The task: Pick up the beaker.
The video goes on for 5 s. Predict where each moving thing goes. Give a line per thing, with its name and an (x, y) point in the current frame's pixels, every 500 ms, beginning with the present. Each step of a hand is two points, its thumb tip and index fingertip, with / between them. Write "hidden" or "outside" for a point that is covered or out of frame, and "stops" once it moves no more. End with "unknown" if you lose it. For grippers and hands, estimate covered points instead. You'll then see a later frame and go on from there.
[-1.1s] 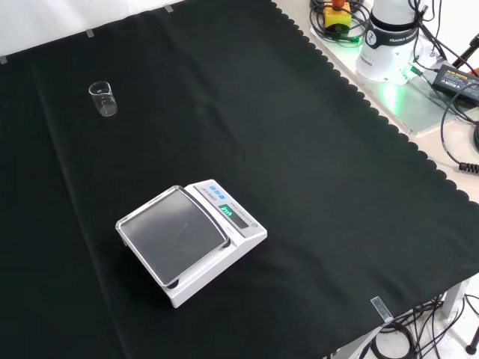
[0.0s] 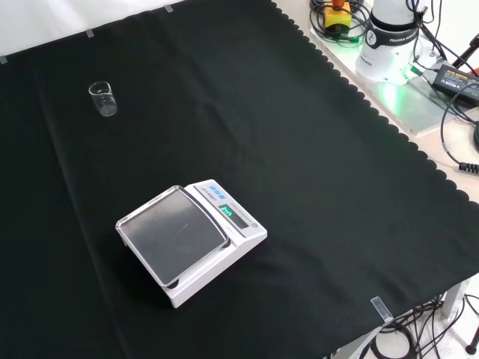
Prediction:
white robot hand: outside outside outside outside (60, 58)/(12, 40) (84, 77)/(38, 61) (132, 102)/(91, 90) (119, 95)/(79, 80) (108, 91)/(71, 76) (106, 94)/(71, 80) (103, 100)/(68, 87)

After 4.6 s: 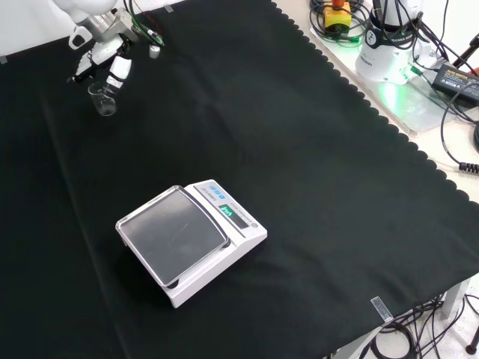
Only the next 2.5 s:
clear glass beaker: (103, 99) (103, 99) (114, 98) (128, 97) (115, 67) (118, 17)
white robot hand: (106, 95)/(71, 81) (102, 102)/(67, 89) (115, 106)/(84, 93) (131, 109)/(108, 96) (122, 76)/(95, 63) (121, 26)/(97, 11)

